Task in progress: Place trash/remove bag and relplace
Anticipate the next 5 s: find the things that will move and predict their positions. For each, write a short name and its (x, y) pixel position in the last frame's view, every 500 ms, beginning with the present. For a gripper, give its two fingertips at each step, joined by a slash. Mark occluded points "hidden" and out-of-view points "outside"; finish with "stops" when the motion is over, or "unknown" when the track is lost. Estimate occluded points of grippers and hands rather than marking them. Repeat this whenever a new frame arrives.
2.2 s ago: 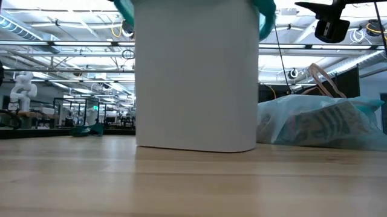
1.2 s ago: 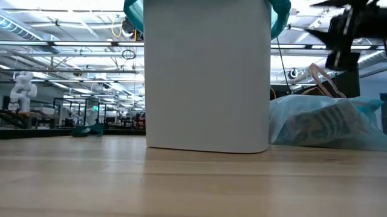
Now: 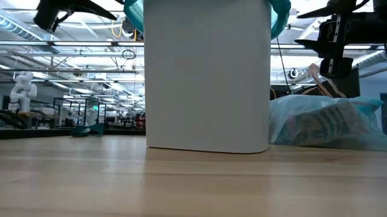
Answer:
robot's left gripper: (117, 16)/(122, 3) (123, 22)/(127, 13) (119, 21)/(125, 6) (108, 33)/(116, 11) (116, 23)/(122, 1) (125, 26)/(132, 5) (127, 22)/(133, 4) (132, 16)/(132, 16) (136, 20)/(136, 20) (137, 21)/(137, 21) (136, 25)/(136, 25)
robot's right gripper: (297, 19)/(295, 40) (296, 20)/(294, 41) (296, 20)/(294, 40) (296, 20)/(294, 41) (296, 20)/(294, 41) (295, 21)/(293, 42) (295, 22)/(293, 43) (293, 25)/(292, 45) (288, 18)/(286, 39) (276, 17)/(274, 38) (273, 30)/(273, 31)

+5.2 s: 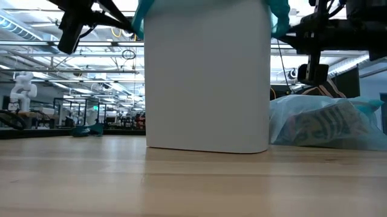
empty teal bin liner: (210, 12) (212, 18) (214, 24) (216, 23) (218, 21) (220, 20) (214, 23) stops
robot's left gripper: (135, 29)/(135, 29) (137, 49)/(137, 49) (144, 55)/(144, 55) (144, 59)/(144, 59) (145, 57)/(145, 57) (142, 35)/(147, 23) (117, 57)/(126, 43) (121, 43)/(128, 29) (88, 15)/outside outside (126, 8)/outside
robot's right gripper: (273, 35)/(273, 35) (275, 54)/(275, 54) (277, 64)/(277, 64) (278, 69)/(278, 70) (282, 81)/(286, 95) (282, 15)/(279, 40) (285, 29)/(285, 54) (288, 6)/(284, 31) outside/(286, 23) outside outside

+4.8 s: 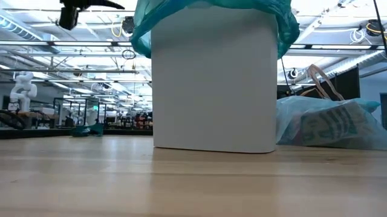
white trash bin: (214, 74) (213, 74) (212, 74) (207, 73) (202, 72) (210, 73) (210, 73) (212, 74) (219, 74) (230, 74) (239, 74)
empty teal bin liner: (215, 23) (214, 22) (212, 22) (208, 21) (202, 21) (205, 20) (204, 19) (205, 20) (213, 20) (225, 19) (235, 19)
robot's left gripper: (124, 5)/outside (131, 22)/(135, 11) (141, 31)/(145, 21) (147, 39)/(150, 29) (154, 13)/outside (141, 20)/(141, 4) (139, 6)/outside (141, 17)/(141, 2) (145, 30)/(146, 16) (168, 40)/(170, 26) (171, 34)/(173, 20)
robot's right gripper: outside outside outside outside (262, 19)/(262, 19) (260, 19)/(260, 19) outside outside (189, 11)/(189, 11) (206, 39)/(206, 39) (213, 65)/(213, 65)

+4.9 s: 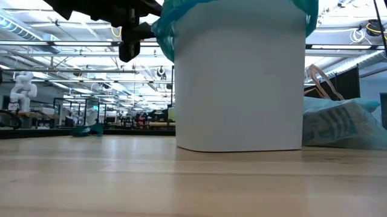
white trash bin: (239, 74) (239, 74) (239, 74) (238, 74) (237, 74) (237, 74) (237, 74) (237, 74) (237, 74) (229, 74) (207, 72)
empty teal bin liner: (235, 19) (235, 19) (231, 15) (231, 14) (230, 14) (230, 14) (230, 14) (230, 14) (230, 14) (222, 14) (206, 12)
robot's left gripper: (171, 34)/(173, 20) (170, 37)/(172, 23) outside (128, 19)/(128, 3) (129, 20)/(128, 5) (129, 22)/(129, 7) (131, 23)/(131, 9) (136, 23)/(137, 9) (137, 17)/(138, 3) (152, 20)/(154, 6) (154, 26)/(157, 13)
robot's right gripper: (213, 61)/(213, 61) (212, 69)/(212, 69) (212, 69)/(212, 69) (209, 76)/(209, 76) (208, 58)/(208, 58) (209, 26)/(209, 26) outside outside (285, 25)/(285, 25) (277, 50)/(277, 50) (262, 40)/(262, 40)

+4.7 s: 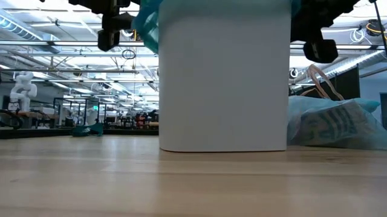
white trash bin: (224, 74) (196, 71) (202, 72) stops
empty teal bin liner: (217, 14) (198, 11) (198, 13) (198, 14) (198, 15) stops
robot's left gripper: (154, 27)/(157, 13) (150, 30)/(153, 17) (145, 35)/(148, 23) (140, 38)/(143, 25) (136, 35)/(139, 23) (134, 41)/(138, 30) (135, 41)/(138, 29) (135, 41)/(138, 30) (134, 42)/(138, 30) (135, 41)/(138, 30) (124, 32)/(128, 19)
robot's right gripper: (271, 45)/(271, 45) (258, 38)/(258, 38) (257, 37)/(257, 37) (261, 32)/(261, 32) (283, 40)/(286, 47) (287, 9)/(287, 9) (275, 1)/(275, 1) (274, 17)/(274, 17) (257, 25)/(257, 25) (246, 41)/(246, 41) (262, 19)/(262, 19)

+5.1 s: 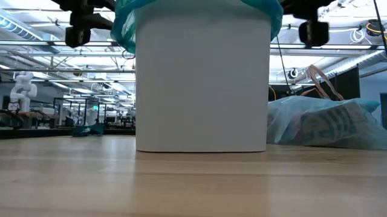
white trash bin: (202, 74) (201, 74) (198, 74) (198, 74) (198, 74) (194, 74) (188, 74) (183, 74) stops
empty teal bin liner: (198, 17) (196, 17) (193, 17) (192, 17) (190, 17) (188, 17) (186, 15) (184, 14) (180, 16) stops
robot's left gripper: (122, 30)/(125, 17) (128, 49)/(133, 39) (123, 39)/(127, 27) (117, 52)/(122, 39) (110, 52)/(116, 42) (121, 46)/(126, 35) (129, 54)/(135, 44) (130, 39)/(134, 28) (109, 54)/(114, 44) (108, 12)/outside outside
robot's right gripper: (266, 14)/(266, 14) (266, 33)/(266, 33) (264, 24)/(264, 24) (244, 49)/(244, 49) (266, 47)/(266, 47) (256, 24)/(256, 24) (240, 31)/(240, 31) (247, 14)/(247, 14) (271, 24)/(271, 24) outside outside

